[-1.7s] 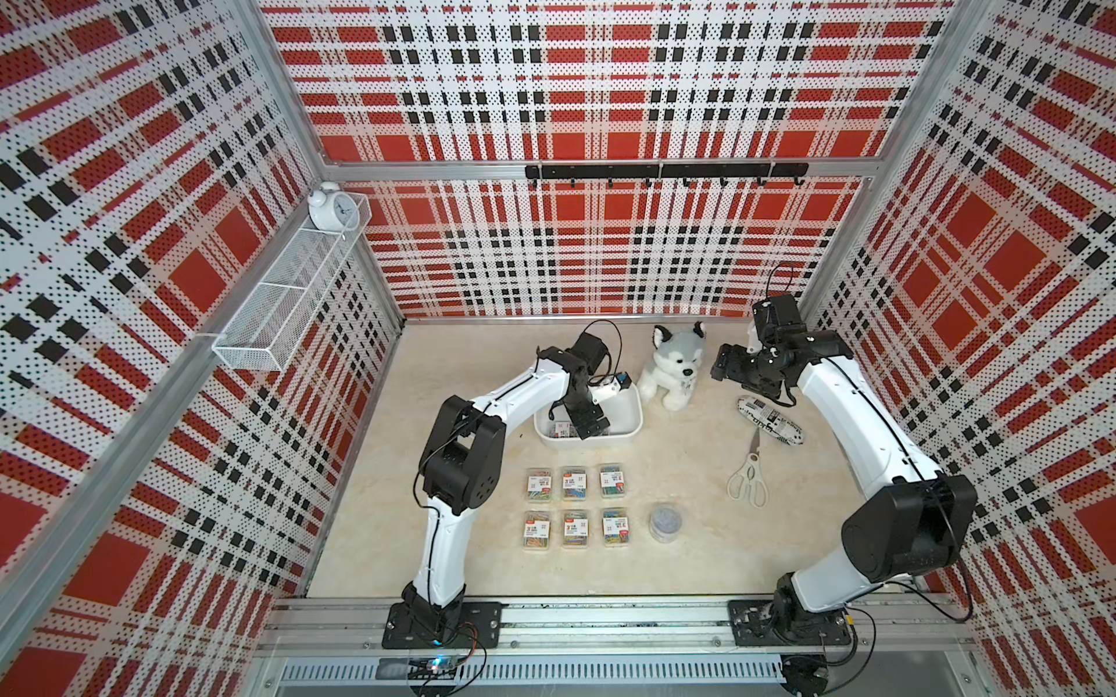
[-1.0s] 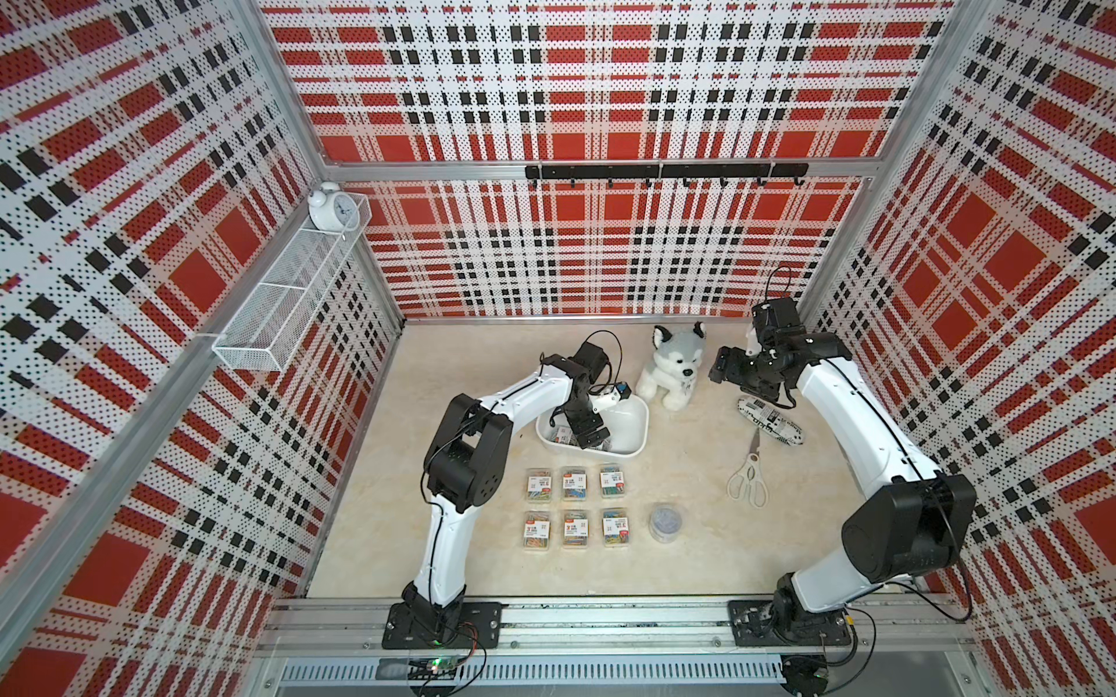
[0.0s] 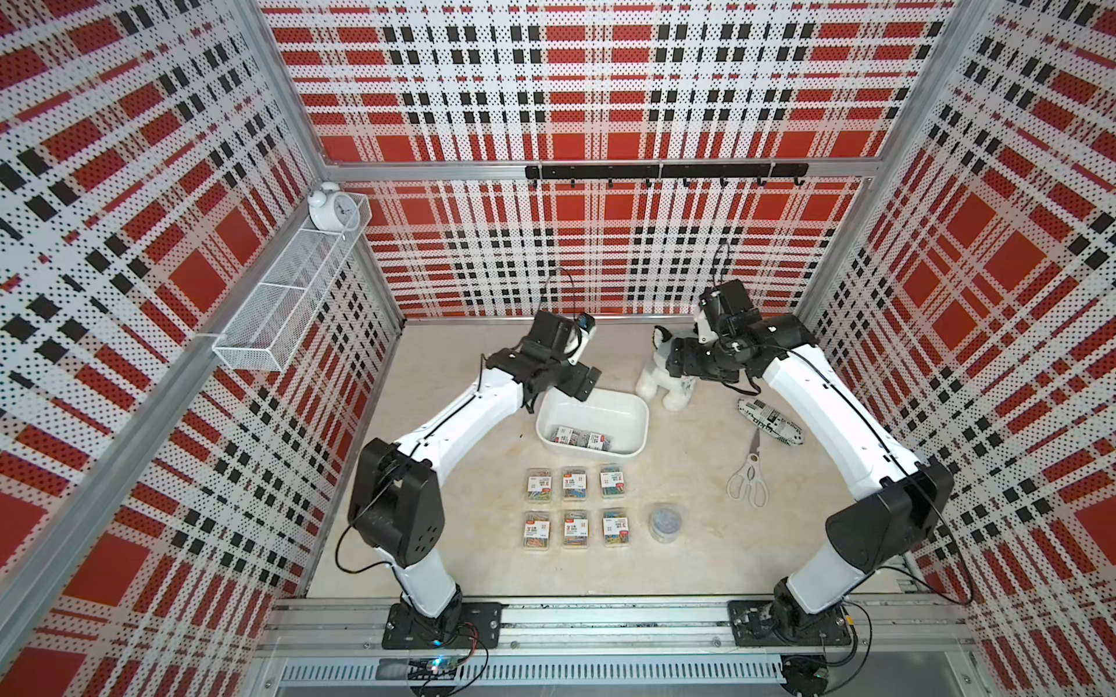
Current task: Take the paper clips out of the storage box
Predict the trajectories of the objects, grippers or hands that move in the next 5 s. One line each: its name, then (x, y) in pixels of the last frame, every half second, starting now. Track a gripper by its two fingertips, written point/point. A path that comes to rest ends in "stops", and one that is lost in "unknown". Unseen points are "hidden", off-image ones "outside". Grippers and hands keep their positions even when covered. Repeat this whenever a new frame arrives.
clear paper clip case: (598, 441) (598, 441) (597, 441) (596, 442) (595, 441) (595, 433) (596, 424) (592, 405) (597, 406) (610, 427) (609, 427)
clear paper clip case: (570, 436) (570, 436) (569, 435) (568, 434) (566, 434) (563, 434) (562, 429) (558, 406) (565, 402) (576, 420) (574, 420)
robot's left gripper: (559, 358)/(594, 378) (528, 393)/(563, 400) (523, 422)/(545, 425) (532, 429)/(543, 430) (539, 424)/(542, 424) (534, 444)/(536, 443) (539, 438)/(542, 437) (534, 434)/(537, 433) (538, 428)/(541, 428) (535, 432)/(539, 432) (521, 415)/(553, 411)
robot's right gripper: (668, 365)/(705, 369) (640, 375)/(677, 376) (640, 375)/(676, 376) (650, 375)/(685, 378) (650, 373)/(685, 377) (652, 377)/(685, 382) (652, 376)/(684, 381) (652, 384)/(683, 391) (653, 381)/(685, 387) (624, 371)/(654, 367) (613, 401)/(635, 384)

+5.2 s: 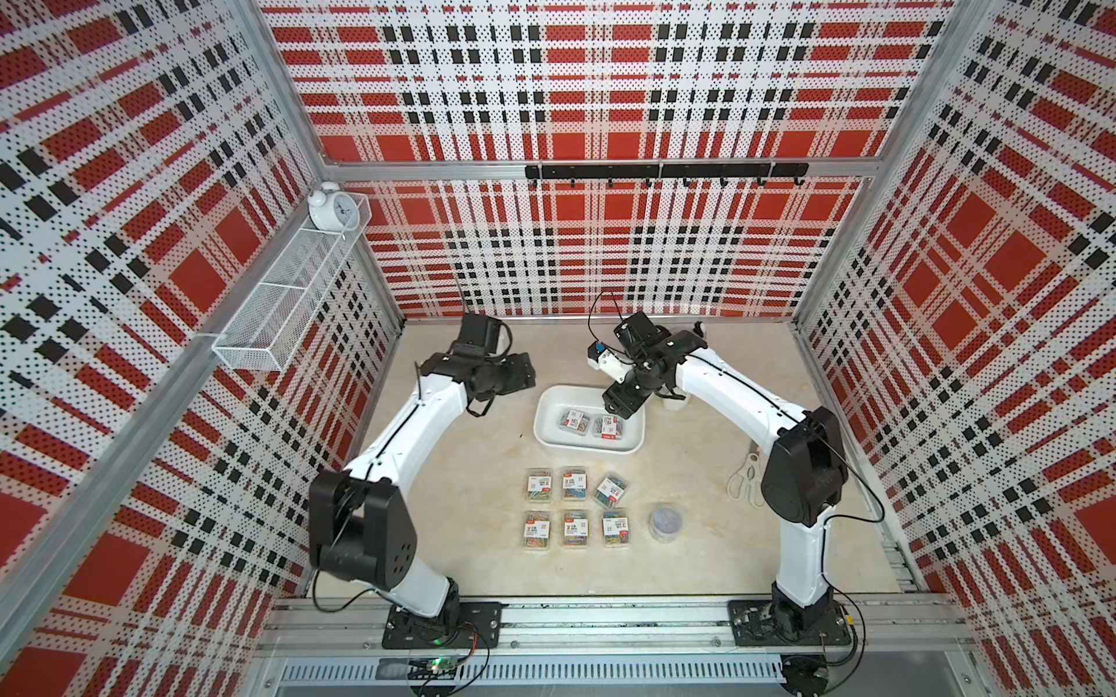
robot's left gripper: (502, 384)/(534, 374) (484, 396)/(513, 380) (486, 398)/(515, 383) (487, 400)/(517, 385) (487, 402)/(517, 387) (485, 403)/(515, 387) (467, 407)/(497, 389) (435, 426)/(467, 404) (395, 448)/(425, 423) (384, 458)/(414, 431) (383, 459)/(412, 431)
robot's right gripper: (606, 411)/(623, 392) (601, 436)/(614, 411) (603, 442)/(617, 414) (600, 435)/(613, 411) (600, 433)/(611, 415) (592, 412)/(607, 397) (583, 378)/(606, 373) (504, 416)/(530, 415) (480, 449)/(506, 450) (483, 463)/(508, 464) (482, 480)/(507, 480)

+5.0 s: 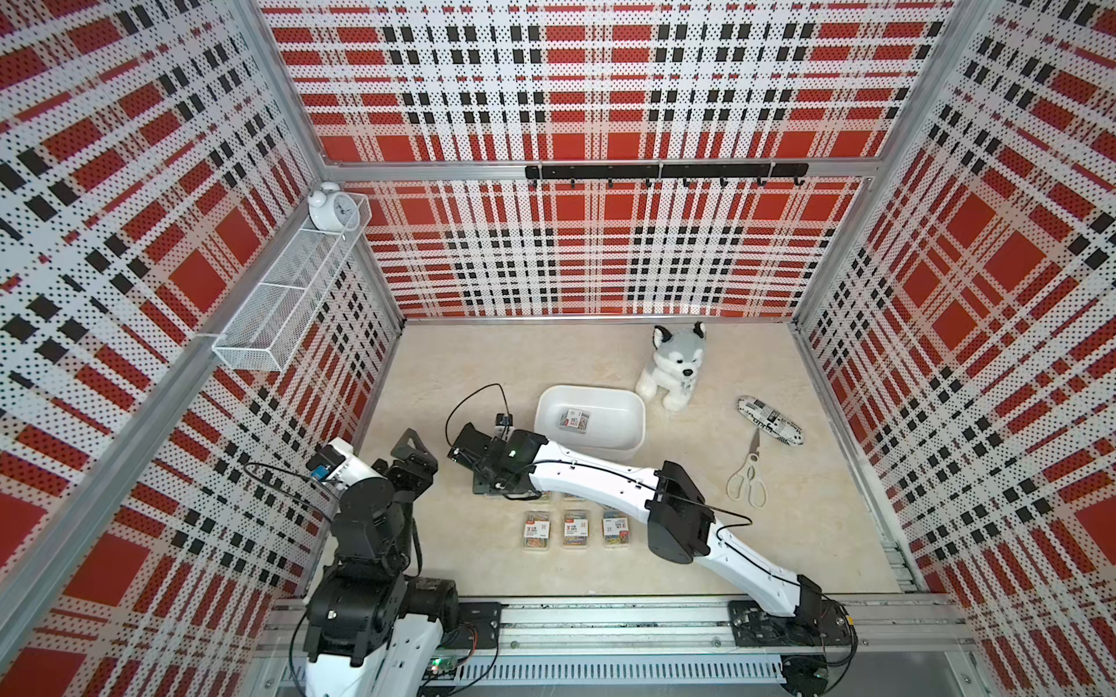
robot's left gripper: (383, 459)/(412, 431) (383, 459)/(413, 431) (381, 460)/(412, 431) (381, 460)/(412, 430) (381, 461)/(412, 430) (381, 461)/(413, 430) (385, 444)/(419, 412) (429, 394)/(458, 366) (529, 337)/(563, 324) (572, 331)/(603, 327) (579, 403)/(608, 396)
robot's right gripper: (482, 480)/(507, 480) (485, 488)/(510, 489) (489, 488)/(514, 489) (489, 488)/(517, 489) (488, 486)/(514, 487) (489, 482)/(518, 484) (494, 420)/(527, 423) (602, 347)/(639, 351) (721, 373)/(757, 385) (762, 387)/(797, 405) (763, 394)/(802, 413)

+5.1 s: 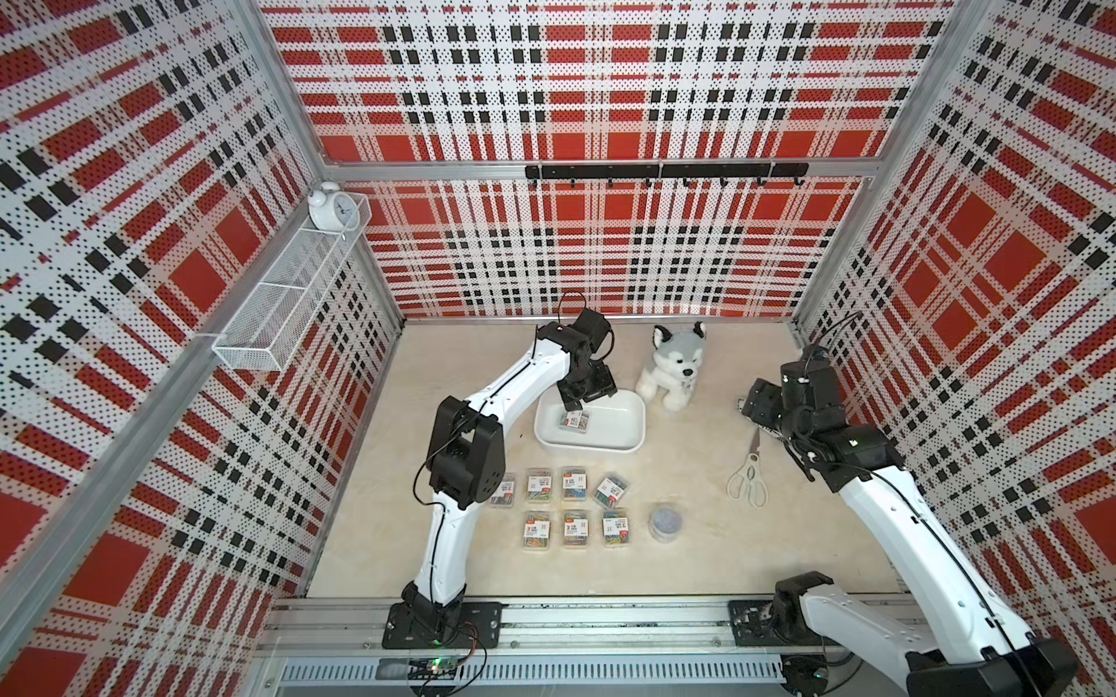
robot's left gripper: (583, 406)/(610, 395) (605, 396)/(617, 367) (588, 406)/(596, 377) (579, 421)/(587, 392) (581, 429)/(588, 398) (579, 432)/(585, 402) (574, 432)/(579, 405) (574, 431)/(579, 409) (575, 430)/(580, 410) (586, 428)/(591, 408) (569, 388)/(574, 366)
robot's right gripper: (751, 390)/(789, 404) (740, 389)/(782, 397) (747, 388)/(794, 395) (743, 389)/(789, 395) (740, 387)/(786, 393) (740, 386)/(787, 392) (740, 386)/(787, 391) (740, 386)/(786, 391) (741, 386)/(787, 391) (739, 384)/(784, 390) (737, 374)/(781, 381)

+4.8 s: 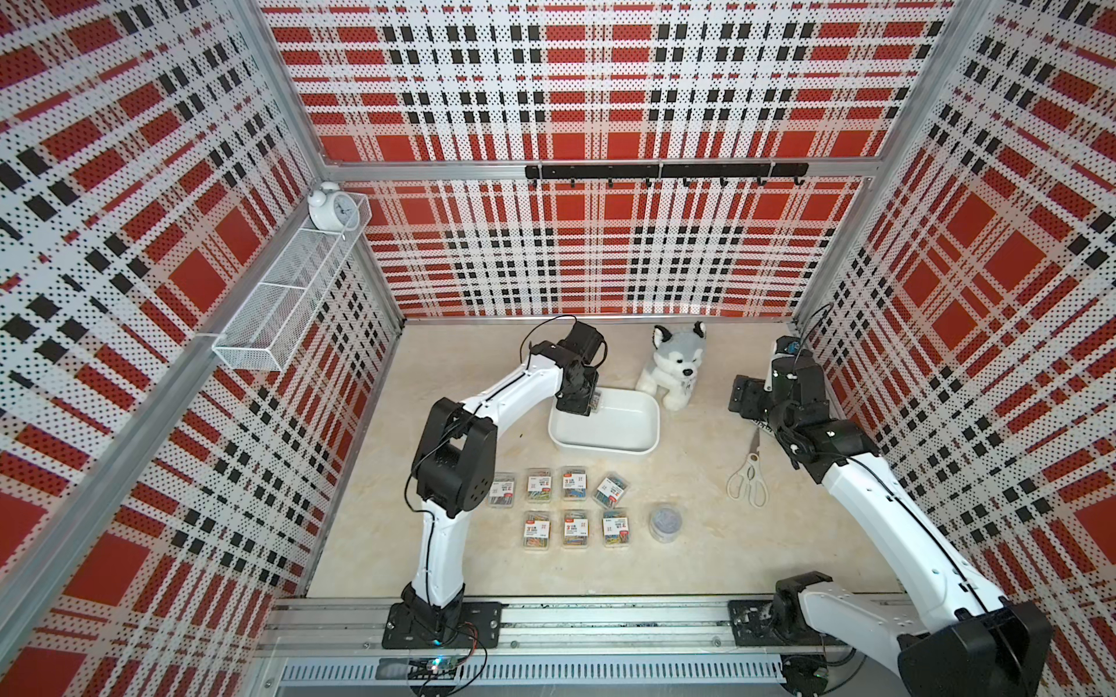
clear paper clip case: (582, 403) hidden hidden (493, 490) (499, 521) (496, 530) stops
robot's left gripper: (583, 410)/(587, 389) (524, 364)/(530, 341) (453, 390)/(468, 369) (476, 469)/(499, 457) (488, 522)/(514, 516) (482, 536)/(508, 534) (484, 538)/(509, 536) (482, 538)/(511, 536) (479, 535)/(511, 533) (481, 526)/(514, 524) (485, 472)/(518, 467)
robot's right gripper: (736, 383)/(779, 390) (736, 366)/(778, 373) (728, 364)/(768, 371) (722, 368)/(760, 376) (721, 369)/(760, 376) (721, 369)/(759, 376) (720, 371)/(758, 378) (719, 371)/(757, 378) (719, 373)/(757, 380) (723, 365)/(762, 375) (697, 381)/(732, 397)

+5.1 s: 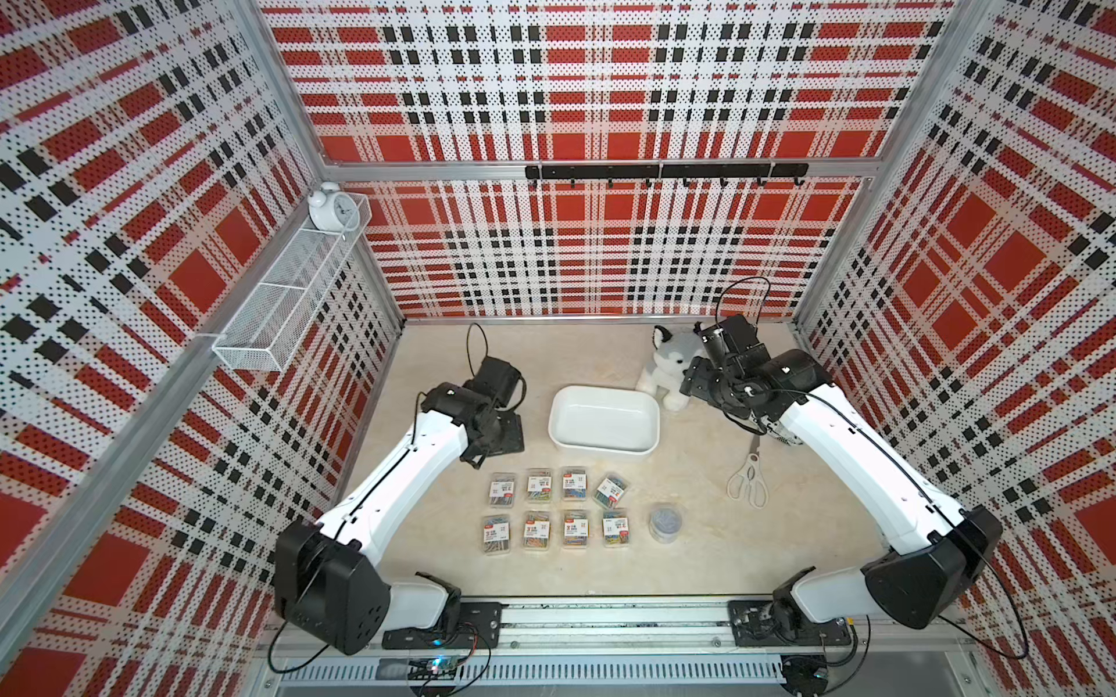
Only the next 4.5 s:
robot's left gripper: (480, 449)/(514, 442) (447, 430)/(481, 417) (449, 435)/(485, 423) (445, 439)/(483, 428) (446, 440)/(483, 428) (443, 440)/(480, 428) (442, 440)/(479, 427) (441, 440)/(478, 427) (408, 427)/(447, 411) (374, 454)/(419, 428)
robot's right gripper: (688, 381)/(724, 397) (622, 457)/(661, 469) (598, 474)/(635, 483) (598, 486)/(633, 496) (598, 485)/(628, 494) (601, 482)/(625, 488) (600, 478)/(625, 480) (591, 470)/(630, 470) (651, 436)/(697, 427) (747, 414)/(796, 424)

